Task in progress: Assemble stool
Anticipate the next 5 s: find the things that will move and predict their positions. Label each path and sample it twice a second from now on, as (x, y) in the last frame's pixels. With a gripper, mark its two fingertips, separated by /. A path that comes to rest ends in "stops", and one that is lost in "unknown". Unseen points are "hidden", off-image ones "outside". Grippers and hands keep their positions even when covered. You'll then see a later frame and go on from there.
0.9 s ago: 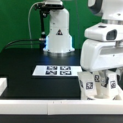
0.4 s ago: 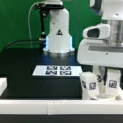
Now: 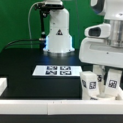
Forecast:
white tagged stool leg: (98, 79) (98, 77) (96, 78) stops
gripper: (108, 80)/(120, 82) (110, 78)/(118, 82) (108, 77)/(122, 84) (107, 70)/outside (106, 71)/outside (108, 72)/outside (119, 70)/outside (118, 71)/(120, 66) outside/(116, 69) (122, 80)/(108, 71) (117, 81)/(110, 76)

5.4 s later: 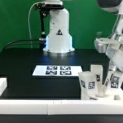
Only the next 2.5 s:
white tagged stool leg: (113, 84) (109, 84) (106, 84) (101, 84) (96, 84) (91, 85)
white tagged stool leg: (89, 84) (85, 79) (86, 76) (89, 75) (93, 74) hidden
white tagged stool leg: (97, 79) (101, 78) (106, 78) (111, 80) (114, 82) (114, 87)
round white stool seat: (98, 96) (96, 94) (96, 93) (97, 92) (98, 92) (100, 94)
gripper: (114, 80)/(111, 76) (105, 80)/(111, 78) (101, 79)/(111, 79) (97, 78)/(109, 80) (93, 78)/(104, 82) (90, 77)/(97, 83)

